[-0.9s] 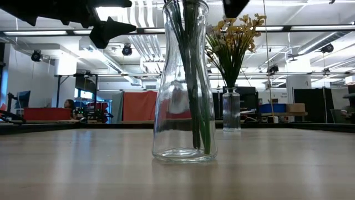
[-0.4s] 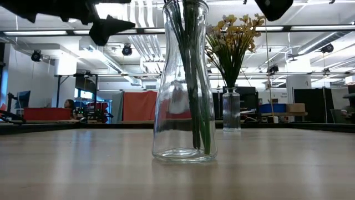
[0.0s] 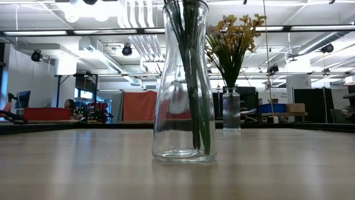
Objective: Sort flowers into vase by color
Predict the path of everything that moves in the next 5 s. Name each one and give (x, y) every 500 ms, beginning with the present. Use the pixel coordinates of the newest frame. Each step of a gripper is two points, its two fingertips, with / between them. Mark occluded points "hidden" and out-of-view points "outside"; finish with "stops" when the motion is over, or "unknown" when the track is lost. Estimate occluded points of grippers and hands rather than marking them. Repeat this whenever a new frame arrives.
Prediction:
robot's left gripper: outside outside outside (82, 10)/(82, 10) (82, 19)/(82, 19) (80, 33)/(80, 33) (81, 41)/(81, 41) (85, 45)/(85, 45) (85, 49)/(85, 49) (86, 52)/(86, 52) (86, 56)/(86, 56)
robot's right gripper: outside outside outside outside outside outside (284, 46)/(273, 55) stops

